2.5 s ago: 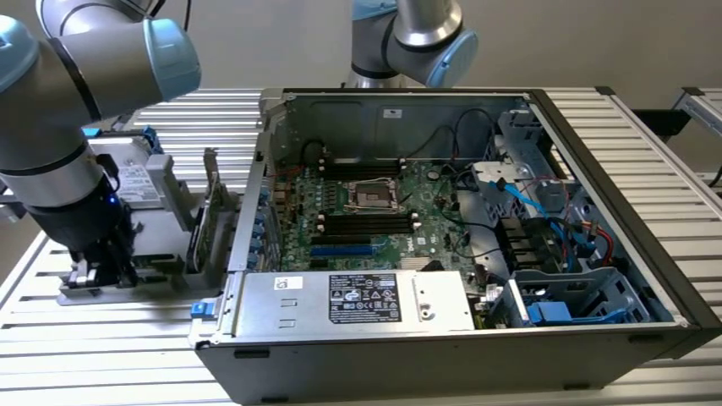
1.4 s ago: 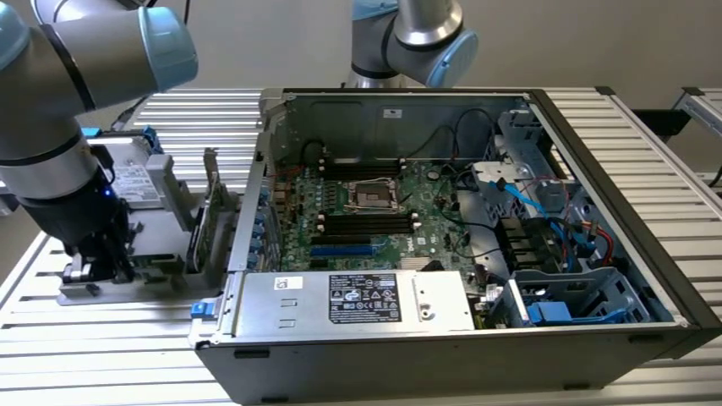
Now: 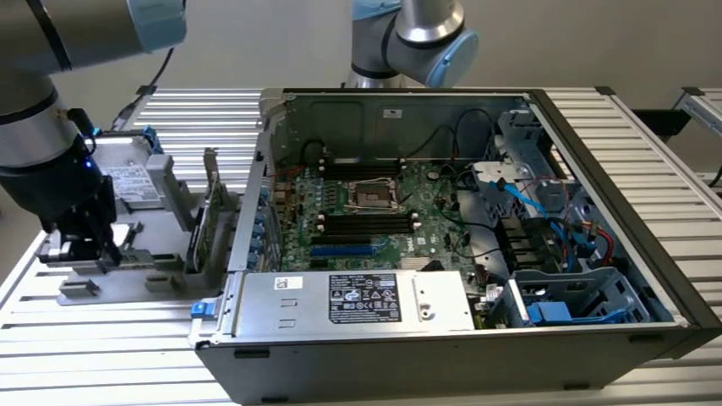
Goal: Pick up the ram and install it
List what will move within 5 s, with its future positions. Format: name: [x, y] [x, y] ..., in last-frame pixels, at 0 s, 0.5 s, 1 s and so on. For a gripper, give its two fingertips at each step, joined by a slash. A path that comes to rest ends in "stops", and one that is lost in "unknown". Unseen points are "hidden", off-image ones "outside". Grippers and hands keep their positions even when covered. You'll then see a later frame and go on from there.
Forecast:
green RAM stick: [98, 261] [91, 249] [89, 239] [91, 231] [98, 224] [106, 216] [115, 209] [127, 202] [139, 196] [151, 189] [170, 183]
gripper: [110, 259]/[109, 262] [103, 249]/[102, 252] [102, 240]/[101, 243] [108, 232]/[107, 235] [115, 225]/[114, 227] [124, 217]/[123, 220] [135, 211]/[134, 213] [146, 204]/[145, 207] [158, 197]/[158, 200] [172, 190]/[172, 192] [188, 182]/[187, 185]

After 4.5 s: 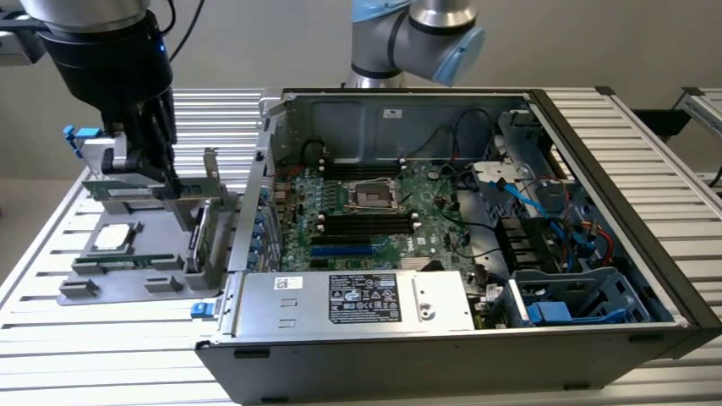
green RAM stick: [151, 189] [170, 183] [189, 176] [207, 169] [229, 167] [252, 165] [275, 163] [298, 161] [317, 158] [334, 156] [347, 155]
gripper: [172, 190]/[172, 192] [188, 182]/[187, 185] [206, 175]/[206, 178] [228, 170]/[228, 172] [250, 167]/[250, 170] [272, 166]/[272, 169] [294, 166]/[294, 168] [316, 164]/[316, 167] [334, 161]/[335, 163] [349, 157]/[349, 159] [361, 156]/[361, 158]

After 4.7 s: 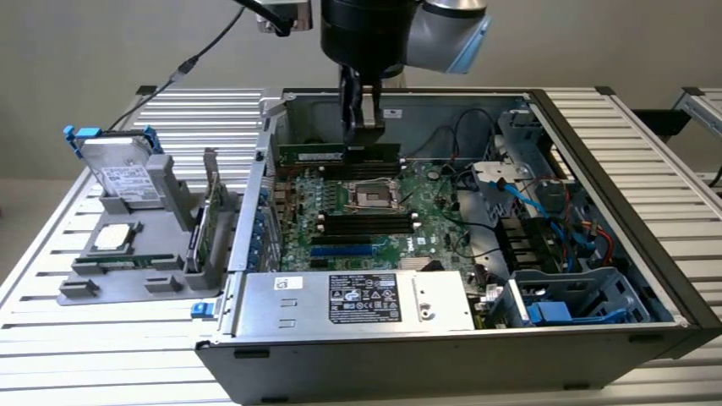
green RAM stick: [340, 155] [352, 155] [362, 155] [371, 156] [373, 154] [373, 151] [373, 151] [373, 152] [373, 154] [372, 155] [372, 159]
gripper: [354, 156]/[354, 158] [365, 156]/[366, 158] [376, 157]/[377, 159] [383, 157]/[384, 159] [384, 155]/[384, 157] [383, 153]/[384, 155] [383, 153]/[384, 155] [383, 153]/[384, 155] [383, 153]/[384, 155] [383, 157]/[383, 159] [382, 161]/[383, 163]

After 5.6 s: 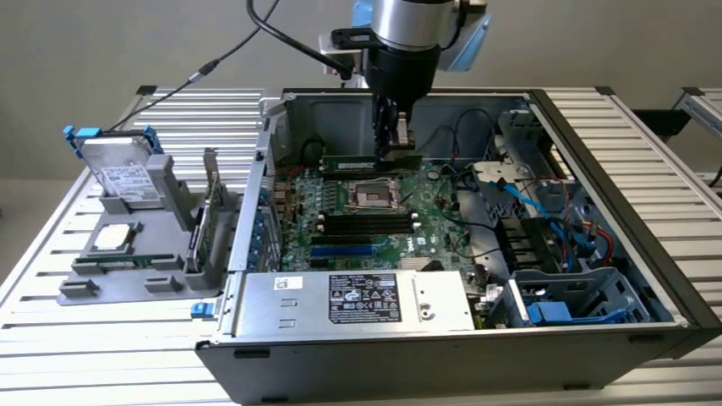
green RAM stick: [371, 165] [371, 169] [370, 173] [369, 177] [369, 181] [369, 186] [369, 189] [369, 192] [369, 194] stops
gripper: [381, 166]/[382, 168] [381, 170]/[381, 172] [380, 174]/[381, 176] [379, 179]/[380, 181] [378, 183]/[378, 185] [377, 188]/[378, 190] [377, 192]/[377, 194] [377, 195]/[377, 197] [377, 197]/[377, 199] [378, 198]/[379, 200] [378, 202]/[379, 204]

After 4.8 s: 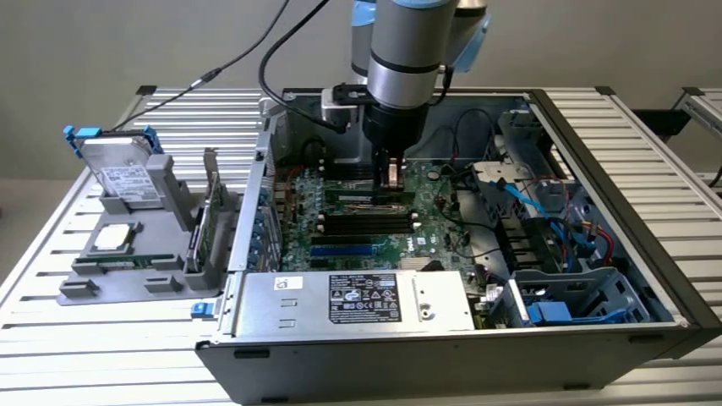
green RAM stick: [369, 197] [368, 200] [368, 202] [368, 204] [368, 205] [368, 206] [368, 207] [368, 208] stops

